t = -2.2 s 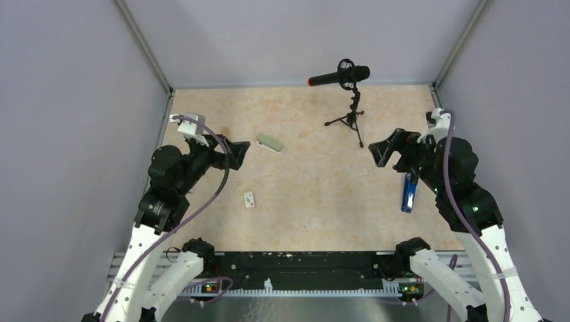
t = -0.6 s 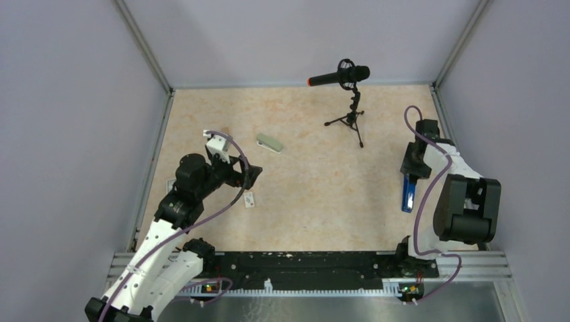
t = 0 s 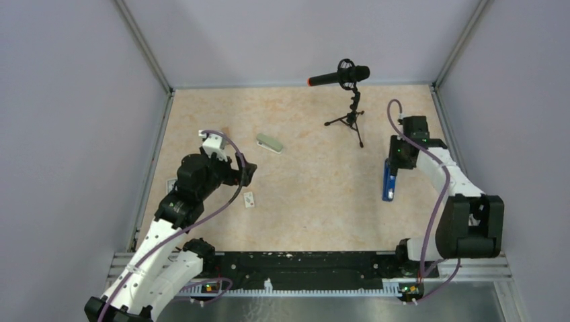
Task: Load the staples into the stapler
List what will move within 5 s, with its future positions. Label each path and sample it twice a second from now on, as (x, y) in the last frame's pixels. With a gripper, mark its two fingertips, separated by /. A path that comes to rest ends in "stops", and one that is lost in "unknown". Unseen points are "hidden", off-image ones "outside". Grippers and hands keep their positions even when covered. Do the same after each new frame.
blue stapler: (389, 180) (331, 170) (302, 186) (299, 184) (297, 184) (294, 186) (293, 185) (288, 171) (282, 155) (285, 162) (294, 180)
robot's left gripper: (232, 160)/(255, 165) (260, 163)/(275, 164) (276, 161)/(285, 161) (283, 166)/(290, 166) (288, 168)/(290, 168) (288, 169)/(288, 169) (287, 168)/(287, 168) (268, 155)/(268, 155) (252, 130)/(252, 130) (256, 134)/(256, 134) (269, 146)/(269, 146)
robot's right gripper: (389, 165)/(396, 166) (331, 161)/(338, 158) (301, 177)/(306, 173) (296, 176)/(301, 172) (293, 176)/(298, 172) (282, 169)/(294, 160) (285, 167)/(290, 164) (292, 163)/(297, 160) (312, 190)/(319, 186) (307, 183)/(324, 170) (283, 172)/(294, 161)

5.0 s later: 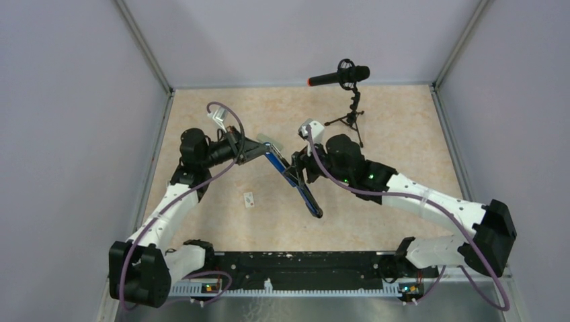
blue stapler: (294, 180) (308, 175) (321, 170) (350, 180) (359, 185) stops
pale green and white stapler: (270, 143) (270, 143) (270, 143) (270, 143) (270, 143) (270, 143) (270, 143) (270, 143) (270, 143) (277, 142) (288, 142)
robot's left gripper: (269, 147)/(269, 147) (271, 149)/(271, 148) (266, 152)/(273, 146) (253, 162)/(268, 160) (248, 167)/(267, 170) (246, 167)/(265, 171) (229, 164)/(252, 165) (220, 162)/(244, 161) (220, 162)/(244, 161) (222, 162)/(246, 161) (241, 165)/(260, 165)
robot's right gripper: (283, 172)/(294, 162) (285, 170)/(288, 167) (315, 159)/(318, 157) (343, 170)/(346, 168) (350, 174)/(353, 172) (343, 176)/(355, 169) (318, 150)/(332, 143) (281, 141)/(292, 132) (265, 149)/(273, 141) (273, 154)/(277, 150) (286, 147)/(290, 142)

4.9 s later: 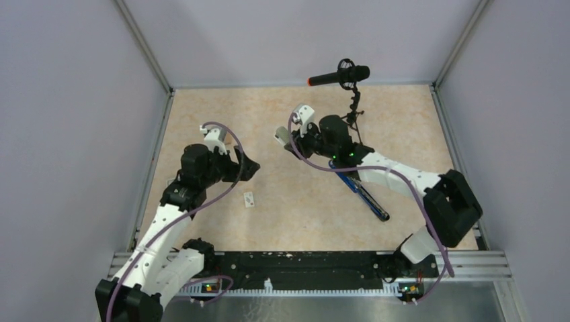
pale green and white stapler: (287, 140) (298, 159) (296, 155) (295, 155) (298, 155) (298, 159) (297, 162) (297, 163) (297, 165) stops
robot's left gripper: (239, 165)/(259, 165) (267, 166)/(278, 161) (277, 157)/(286, 153) (282, 158)/(292, 154) (275, 152)/(286, 150) (273, 151)/(284, 149) (277, 151)/(285, 150) (281, 155)/(285, 154) (286, 155)/(286, 155) stops
robot's right gripper: (285, 146)/(290, 141) (297, 164)/(301, 159) (294, 161)/(298, 156) (294, 161)/(298, 156) (295, 161)/(300, 156) (295, 164)/(299, 160) (295, 166)/(299, 162) (294, 167)/(298, 163) (293, 168)/(297, 164) (285, 167)/(294, 158) (287, 162)/(291, 158)

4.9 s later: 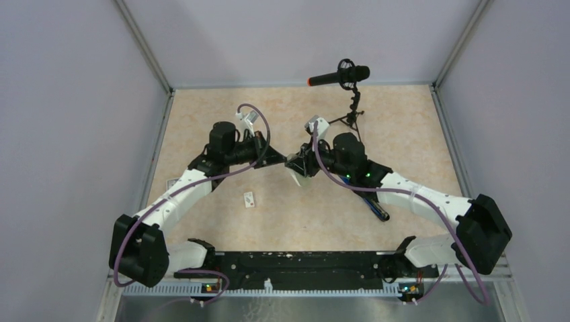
pale green and white stapler: (298, 170) (282, 162) (281, 158) (284, 162) (288, 167) (291, 170) (289, 162) (286, 160) stops
robot's left gripper: (285, 158)/(285, 158) (264, 150)/(264, 150) (256, 141)/(256, 141) (256, 146)/(256, 145) (249, 154)/(257, 144) (249, 155)/(259, 147) (233, 161)/(251, 159) (233, 164)/(253, 163) stops
robot's right gripper: (287, 162)/(291, 158) (290, 160)/(295, 155) (297, 170)/(301, 166) (296, 172)/(300, 167) (299, 171)/(303, 166) (305, 175)/(310, 170) (301, 160)/(305, 155) (296, 157)/(297, 151) (294, 155)/(295, 149) (294, 156)/(296, 148) (293, 158)/(298, 138)

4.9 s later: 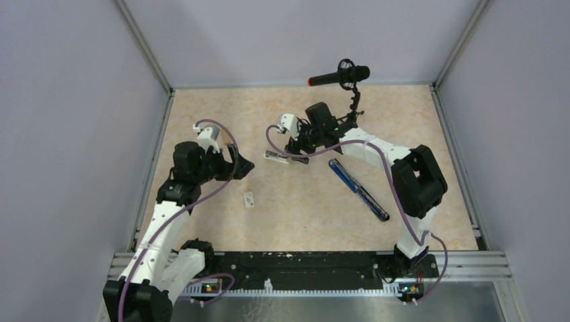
small white staple box: (249, 199) (249, 199) (249, 199) (249, 199) hidden (257, 197) (261, 198) (268, 200) (274, 201) hidden hidden
robot's left gripper: (233, 165)/(253, 164) (229, 171)/(250, 167) (238, 185)/(256, 180) (244, 202)/(263, 194) (261, 204)/(277, 195) (253, 183)/(270, 177) (248, 194)/(256, 191) (260, 198)/(266, 196) (270, 206)/(278, 203) (267, 197)/(279, 199) (271, 198)/(285, 206)
robot's right gripper: (292, 159)/(297, 141) (300, 154)/(312, 133) (309, 158)/(326, 143) (314, 160)/(331, 145) (316, 162)/(333, 146) (314, 172)/(326, 165) (311, 179)/(323, 174) (312, 180)/(324, 176) (311, 184)/(323, 181) (304, 191)/(310, 190) (304, 187)/(312, 185)

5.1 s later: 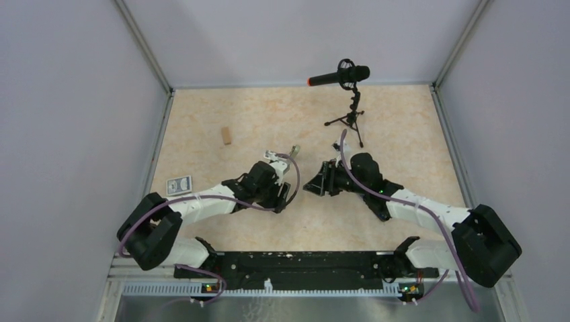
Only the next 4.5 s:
robot's left gripper: (271, 198)/(285, 206) (277, 200)/(288, 207) (284, 201)/(292, 208) (291, 204)/(296, 210) (293, 203)/(298, 209) (295, 200)/(300, 206) stops
robot's right gripper: (304, 186)/(312, 185) (309, 185)/(318, 185) (309, 188)/(317, 188) (312, 185)/(321, 186) (311, 191)/(320, 192) (308, 195)/(317, 195) (306, 192)/(314, 193) (305, 193)/(313, 194) (304, 194)/(311, 195) (302, 195)/(308, 196)

